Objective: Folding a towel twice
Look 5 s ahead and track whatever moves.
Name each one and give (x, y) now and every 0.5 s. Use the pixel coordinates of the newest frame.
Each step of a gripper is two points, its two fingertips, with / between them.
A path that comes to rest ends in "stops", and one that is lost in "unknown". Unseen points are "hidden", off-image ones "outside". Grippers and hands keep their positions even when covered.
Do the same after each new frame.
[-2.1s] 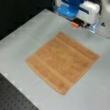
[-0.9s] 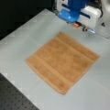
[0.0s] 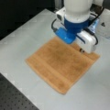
gripper: (69, 41)/(81, 52) (68, 52)/(78, 64) (71, 59)/(79, 73) (70, 66)/(78, 79) (67, 73)/(73, 87) (67, 76)/(73, 91) (66, 80)/(71, 96) (63, 82)/(68, 97) (60, 84)/(65, 99) (61, 85)/(66, 100) (61, 84)/(66, 99)

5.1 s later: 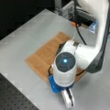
brown towel: (62, 62) (62, 62) (62, 62) (62, 62) (62, 62) (62, 62) (63, 63) (63, 62) (64, 61) (65, 59) (66, 57)
gripper: (61, 84)/(66, 99) (62, 84)/(67, 99) (60, 86)/(65, 101) (59, 86)/(64, 101) (59, 86)/(64, 101) (60, 90)/(61, 95) (60, 92)/(61, 92) (64, 88)/(64, 88) (68, 82)/(68, 82) (76, 72)/(76, 72) (77, 66)/(78, 67)

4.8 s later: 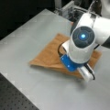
brown towel: (66, 58) (67, 57) (68, 56) (69, 55) (70, 54) (71, 54) (73, 53) stops
gripper: (77, 68)/(77, 68) (79, 64)/(79, 64) (82, 61)/(82, 61) (85, 57)/(86, 57) (86, 56)/(87, 56) (89, 56)/(89, 56) (93, 51)/(93, 51) (94, 46)/(95, 47) (96, 50)/(96, 50) (95, 52)/(97, 55) (92, 49)/(100, 58)

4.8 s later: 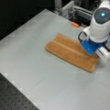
gripper: (93, 50)/(99, 57) (92, 45)/(101, 56) (92, 47)/(101, 58) (90, 54)/(97, 66) (92, 58)/(100, 71) (89, 58)/(98, 70) (88, 59)/(96, 71) (88, 61)/(96, 73) (87, 61)/(96, 74) (87, 63)/(95, 75) (87, 63)/(94, 75)

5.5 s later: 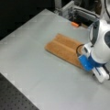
brown towel: (74, 53) (74, 53) (74, 53) (74, 54) (74, 53) (72, 51) (70, 50) (69, 48) (68, 46) (65, 43) (61, 42)
gripper: (86, 63)/(94, 76) (85, 64)/(93, 76) (87, 67)/(92, 75) (89, 70)/(90, 71) (90, 66)/(91, 67) (85, 60)/(86, 61) (80, 56)/(81, 56) (74, 49)/(75, 49) (68, 46)/(69, 46) (60, 42)/(61, 42) (54, 41)/(55, 41)

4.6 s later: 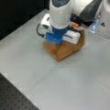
brown towel: (64, 43) (61, 42) (57, 41) (56, 43) (56, 43) (57, 43) (58, 43) stops
gripper: (59, 41)/(60, 41) (52, 41)/(53, 41) (43, 41)/(44, 41) (41, 46)/(42, 46) (43, 49)/(44, 49) (44, 48)/(45, 48) (40, 47)/(49, 47) (40, 46)/(52, 46) (41, 41)/(54, 42) (42, 41)/(55, 43) (54, 39)/(67, 43)

